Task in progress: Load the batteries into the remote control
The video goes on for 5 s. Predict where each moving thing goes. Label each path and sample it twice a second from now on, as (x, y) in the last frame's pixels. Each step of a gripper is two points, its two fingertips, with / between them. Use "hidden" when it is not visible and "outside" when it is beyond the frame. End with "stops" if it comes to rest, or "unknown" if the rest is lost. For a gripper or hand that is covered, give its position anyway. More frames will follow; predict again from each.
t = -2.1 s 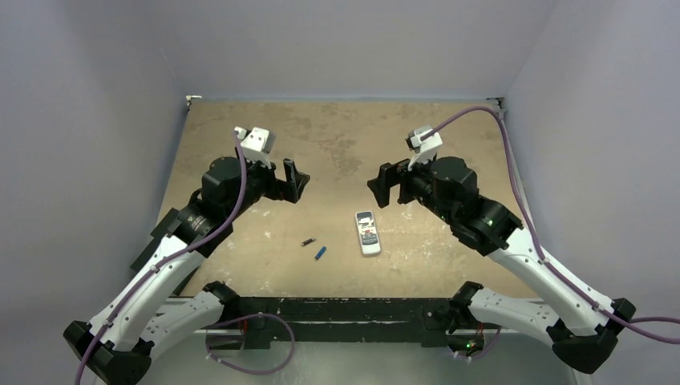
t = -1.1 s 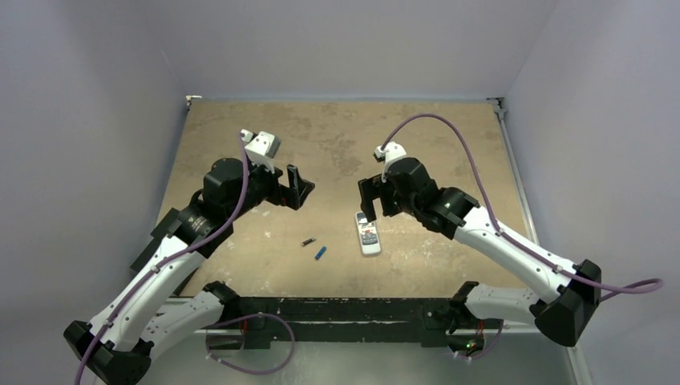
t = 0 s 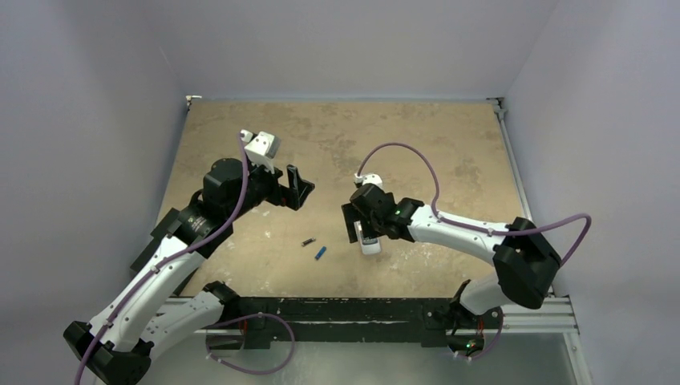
white remote control: (368, 233) (368, 233) (368, 233) hidden hidden (355, 225) (344, 224) (334, 231) (328, 235) stops
robot's left gripper: (285, 172)/(313, 184) (285, 172)/(313, 184) (285, 172)/(313, 184) (284, 173)/(312, 185) (284, 174)/(312, 185) (287, 183)/(314, 192) (302, 196)/(324, 200) (313, 210)/(329, 211) (317, 222)/(327, 223) (319, 228)/(324, 229) (322, 230)/(323, 230)
robot's right gripper: (352, 233)/(380, 225) (355, 242)/(383, 235) (356, 247)/(382, 241) (358, 247)/(376, 243) (359, 248)/(376, 243) (353, 244)/(370, 237) (344, 243)/(357, 230) (336, 255)/(344, 235) stops

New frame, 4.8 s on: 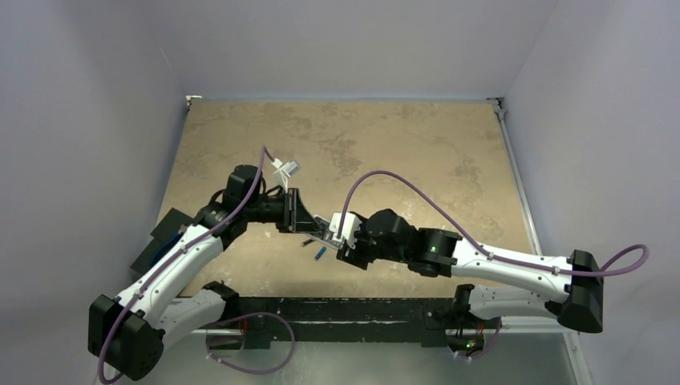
white remote control: (327, 234) (323, 232) (322, 227) (322, 220) (325, 217) (328, 219) (332, 222) (336, 223) stops
robot's left gripper: (321, 229)/(322, 230) (323, 230)/(324, 230) (322, 227)/(323, 227) (321, 221)/(322, 220) (321, 217)/(322, 216) (321, 219)/(322, 218) (321, 221)/(322, 219) (320, 222)/(321, 220) (317, 226)/(322, 217) (313, 221)/(322, 214) (311, 220)/(321, 218)
robot's right gripper: (341, 254)/(347, 232) (341, 255)/(350, 227) (335, 247)/(350, 214) (336, 239)/(352, 208) (330, 243)/(343, 213) (334, 235)/(347, 211) (341, 232)/(349, 217) (345, 228)/(346, 224) stops

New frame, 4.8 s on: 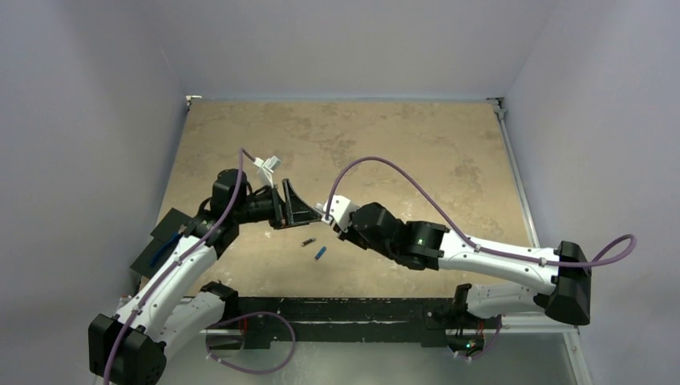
white remote control: (338, 220) (338, 222) (331, 237) (328, 245) (329, 242) (329, 241) (329, 238) (329, 233) (328, 226) (328, 219) (327, 215)
small white battery cover: hidden hidden hidden (346, 255) (346, 253) (347, 251) (348, 248) (347, 241) (348, 232) (348, 223) (349, 218)
robot's left gripper: (311, 220)/(321, 217) (310, 220)/(320, 221) (311, 223)/(319, 228) (314, 226)/(317, 232) (318, 234)/(319, 239) (319, 237)/(319, 239) (320, 234)/(321, 235) (320, 226)/(321, 227) (317, 218)/(318, 218) (317, 213)/(319, 213) (318, 212)/(319, 212)
robot's right gripper: (346, 226)/(349, 221) (347, 233)/(350, 228) (343, 250)/(344, 246) (337, 253)/(337, 250) (337, 252)/(337, 248) (338, 254)/(337, 250) (336, 247)/(336, 240) (348, 234)/(354, 225) (351, 226)/(360, 220) (348, 221)/(355, 217) (347, 217)/(353, 215)

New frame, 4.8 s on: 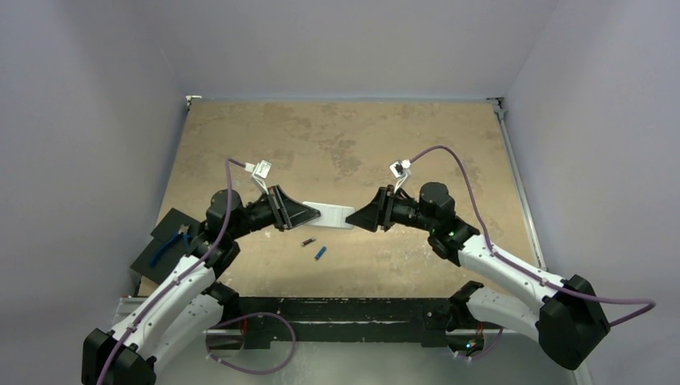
white remote control: (327, 215) (328, 214) (328, 214) (328, 215) (328, 217) (322, 214) (316, 211) (313, 214) (310, 218) stops
small white battery cover: (348, 218) (349, 217) (350, 216) (350, 217) (354, 220) (355, 218) (357, 216) (362, 209) (367, 201) stops
robot's left gripper: (318, 212)/(319, 212) (318, 212)/(319, 212) (318, 211)/(319, 211) (318, 211)/(319, 211) (318, 213)/(319, 213) (316, 211)/(317, 211) (309, 208)/(311, 208) (305, 212)/(307, 212) (304, 215)/(307, 215) stops
robot's right gripper: (347, 218)/(353, 216) (347, 216)/(351, 214) (348, 215)/(351, 214) (349, 216)/(352, 216) (354, 220)/(355, 219) (356, 219)/(356, 219) (358, 216)/(358, 216) (355, 209)/(355, 209) (366, 200)/(366, 200) stops

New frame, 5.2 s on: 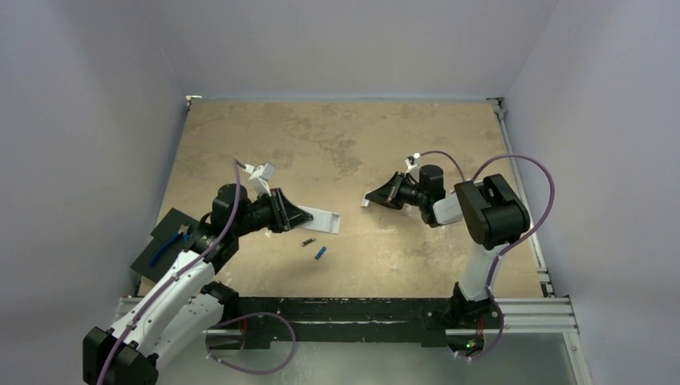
white remote control: (316, 219) (317, 222) (319, 224) (321, 226) (319, 231) (302, 223) (282, 221) (271, 214) (265, 211) stops
robot's left gripper: (310, 216)/(312, 216) (310, 216)/(312, 216) (311, 221)/(313, 221) (314, 223)/(316, 222) (313, 227)/(315, 226) (298, 220)/(300, 219) (281, 219)/(284, 218) (270, 212)/(273, 212) (263, 209)/(267, 208) stops
robot's right gripper: (367, 197)/(367, 197) (367, 196)/(370, 199) (371, 193)/(378, 198) (379, 189)/(389, 194) (369, 203)/(380, 202) (353, 223)/(365, 220) (334, 238)/(347, 234) (319, 248)/(334, 244) (312, 252)/(328, 248) stops

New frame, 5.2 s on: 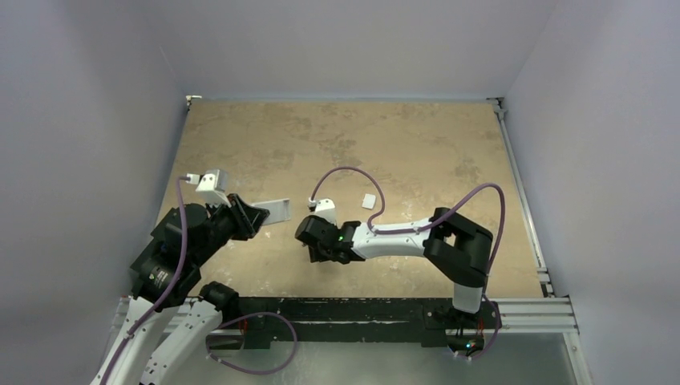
white remote control: (266, 212) (266, 212) (270, 213) (285, 218) (306, 226) (316, 234) (317, 245) (321, 251) (324, 256) (329, 262) (335, 265)
robot's left gripper: (265, 210)/(268, 210) (265, 210)/(268, 210) (267, 210)/(270, 210) (284, 218)/(287, 217) (303, 224)/(305, 223) (312, 228)/(314, 228) (311, 242)/(313, 241) (314, 249)/(316, 247) (314, 257)/(320, 252) (315, 271)/(325, 264) (324, 281)/(337, 276)
robot's right gripper: (313, 253)/(324, 250) (315, 255)/(324, 253) (321, 255)/(323, 254) (335, 256)/(337, 255) (346, 252)/(348, 251) (351, 249)/(354, 248) stops

